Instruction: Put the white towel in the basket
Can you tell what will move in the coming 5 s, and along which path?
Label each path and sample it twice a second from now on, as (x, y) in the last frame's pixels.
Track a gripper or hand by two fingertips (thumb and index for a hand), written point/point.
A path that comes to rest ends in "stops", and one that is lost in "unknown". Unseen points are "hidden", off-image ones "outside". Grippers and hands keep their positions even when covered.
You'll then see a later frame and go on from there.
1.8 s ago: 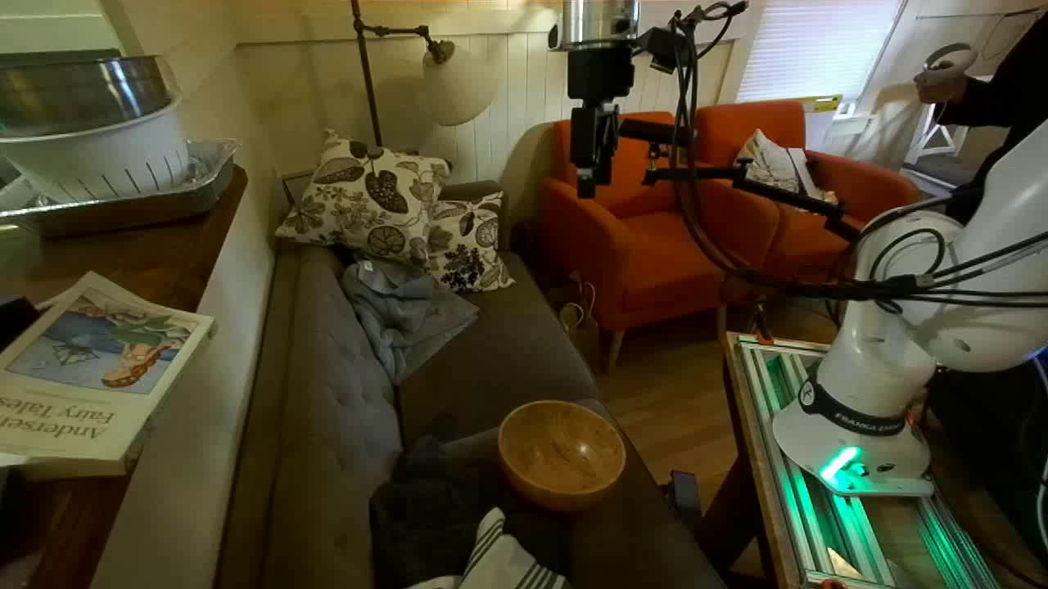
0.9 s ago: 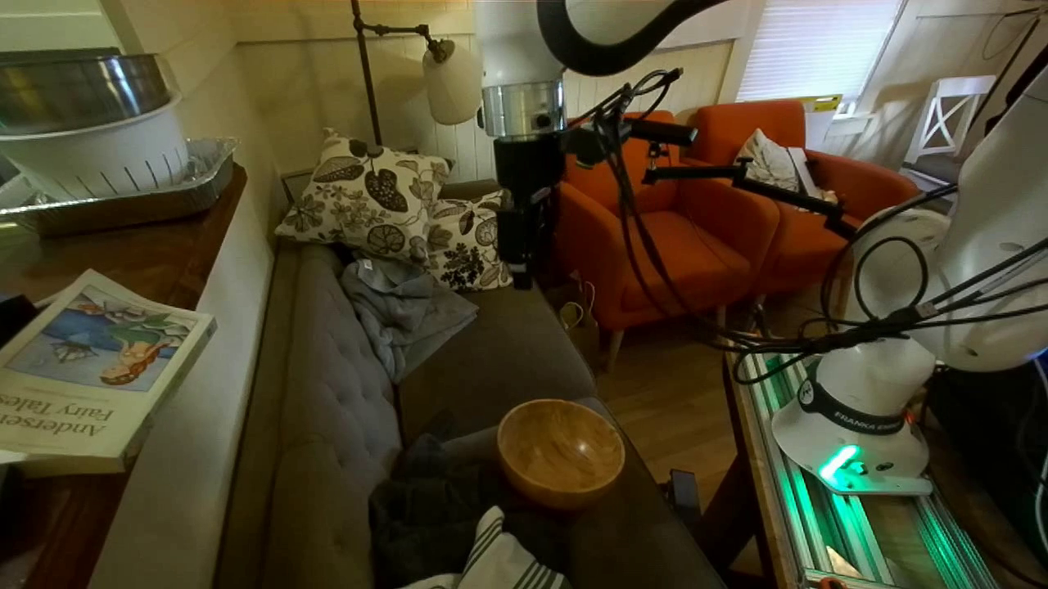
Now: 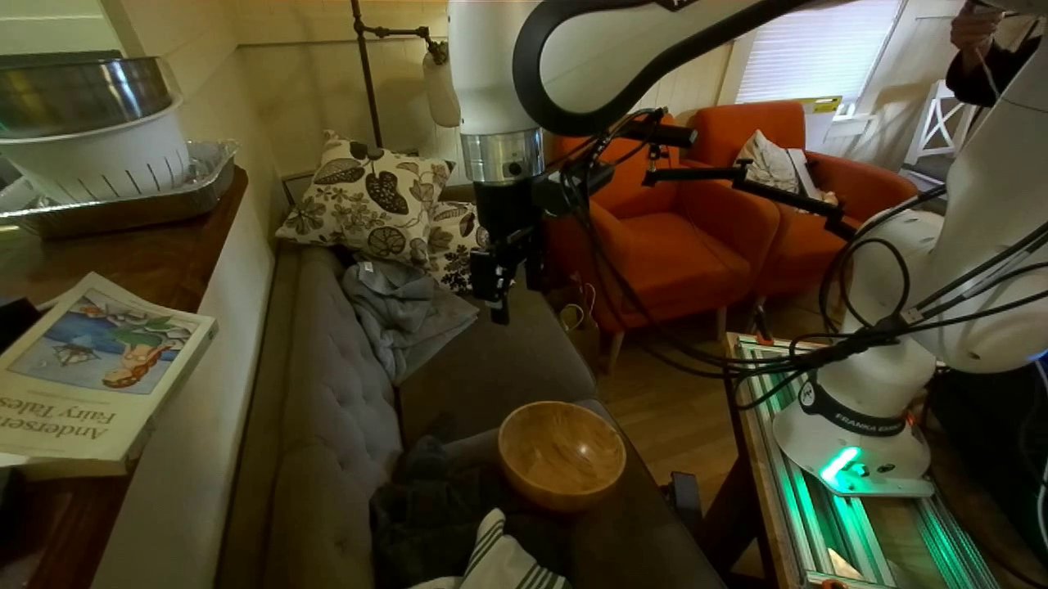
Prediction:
white VR controller: (978, 7) (1002, 54) hidden hidden hidden hidden (999, 129) (999, 141) (1009, 126) (1011, 46) (1002, 8)
human hand: (978, 16)/(956, 21) (990, 61)/(970, 65) outside outside outside outside (986, 128)/(964, 136) (985, 139)/(963, 146) (994, 125)/(973, 132) (1002, 53)/(980, 57) (999, 11)/(979, 15)
gripper: (533, 288)/(502, 319) (533, 291)/(501, 322) (557, 382)/(524, 419) (587, 434)/(556, 472) (581, 448)/(552, 488) (556, 470)/(518, 500) (533, 509)/(492, 531) (514, 524)/(471, 543) (501, 544)/(475, 557) (486, 560)/(482, 562) (482, 530)/(477, 532)

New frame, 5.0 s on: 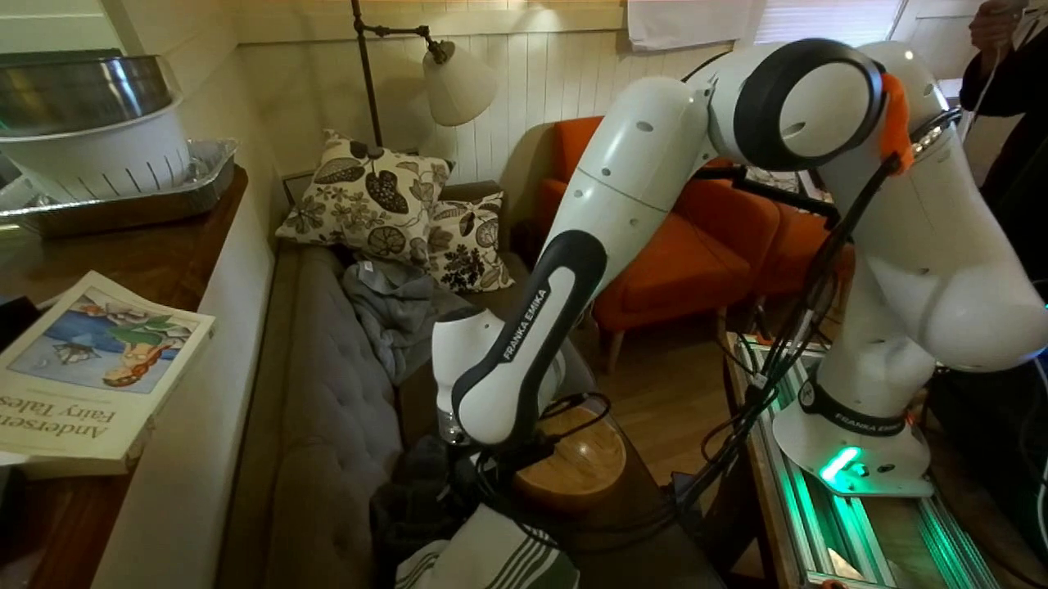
white towel with green stripes: (495, 564) (512, 550) (520, 538) (526, 506) (535, 502) (532, 514) (530, 521) stops
white VR controller: (1002, 8) hidden hidden hidden hidden hidden (944, 90) (985, 57) (1010, 79) (1020, 117) (1019, 144)
human hand: (999, 11)/(979, 15) outside outside outside outside outside (942, 96)/(922, 102) (976, 69)/(954, 75) (999, 87)/(979, 92) (1007, 115)/(988, 120) (1003, 139)/(983, 144)
gripper: (482, 530)/(477, 532) (515, 483)/(509, 487) (527, 472)/(523, 474) (551, 389)/(548, 390) (590, 382)/(587, 383) (599, 420)/(596, 421) (574, 439)/(566, 440) (570, 461)/(541, 474) (558, 470)/(520, 501) (547, 493)/(509, 526) (527, 513)/(489, 546)

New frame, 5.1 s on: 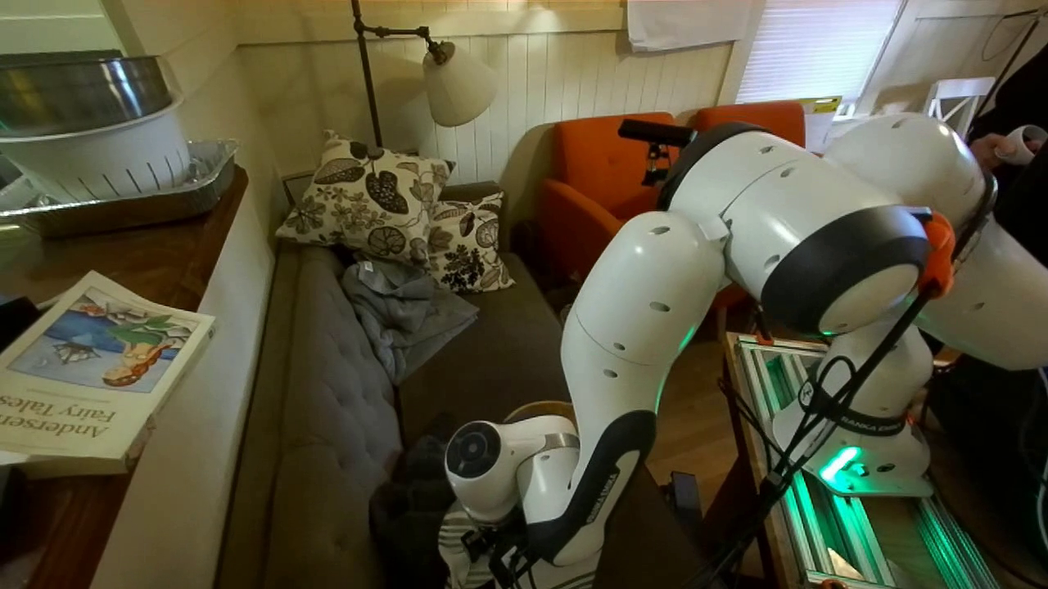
white towel with green stripes: (529, 522) (529, 525) (527, 524) (527, 520) (542, 498) (557, 476) (566, 466) (564, 474) stops
white VR controller: (1019, 147) (1017, 147) (1013, 77) (1009, 7) hidden hidden hidden (1015, 33) hidden (1033, 53) (1015, 72)
human hand: (1002, 142)/(982, 147) (999, 142)/(978, 149) (1002, 78)/(981, 83) (1005, 15)/(984, 18) outside outside outside (1010, 47)/(994, 51) outside (1034, 68)/(1021, 74) (1013, 87)/(993, 90)
gripper: (526, 515)/(488, 548) (512, 526)/(490, 548) (500, 534)/(497, 537) (498, 521)/(496, 523) (544, 436)/(541, 437) (582, 378)/(579, 379) (595, 439)/(584, 440) (583, 465)/(548, 475) (593, 457)/(553, 484) (593, 460)/(558, 492) (577, 457)/(547, 490)

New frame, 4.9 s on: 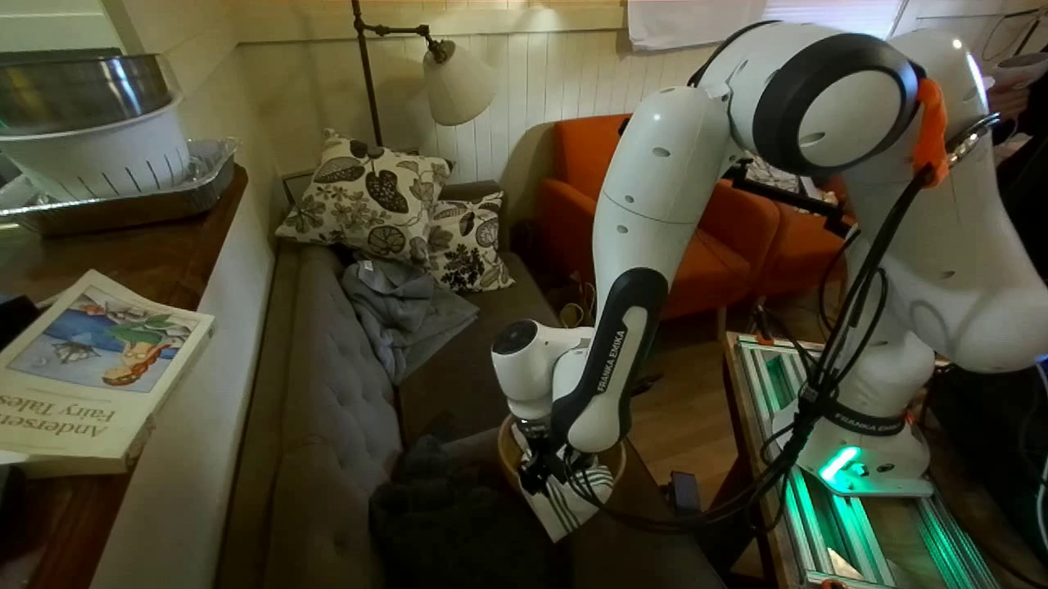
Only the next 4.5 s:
white towel with green stripes: (563, 476) (563, 476) (563, 476) (563, 475) (564, 464) (565, 452) stops
white VR controller: (1015, 70) (1011, 81) (1007, 93) (1003, 104) (998, 112) (992, 120) (980, 126) (965, 116) (994, 50) hidden
human hand: (1014, 85)/(994, 88) (1008, 96)/(988, 100) (1002, 107)/(982, 112) (997, 118)/(976, 123) (991, 122)/(971, 129) (986, 127)/(966, 134) (972, 133)/(951, 142) (956, 127)/(932, 136) (987, 61)/(965, 68) outside
gripper: (577, 458)/(546, 491) (582, 459)/(558, 492) (584, 476)/(566, 504) (569, 489)/(564, 498) (563, 486)/(561, 489) (554, 441)/(552, 443) (559, 445)/(556, 446) (567, 465)/(560, 467) (581, 450)/(553, 459) (582, 403)/(548, 428)

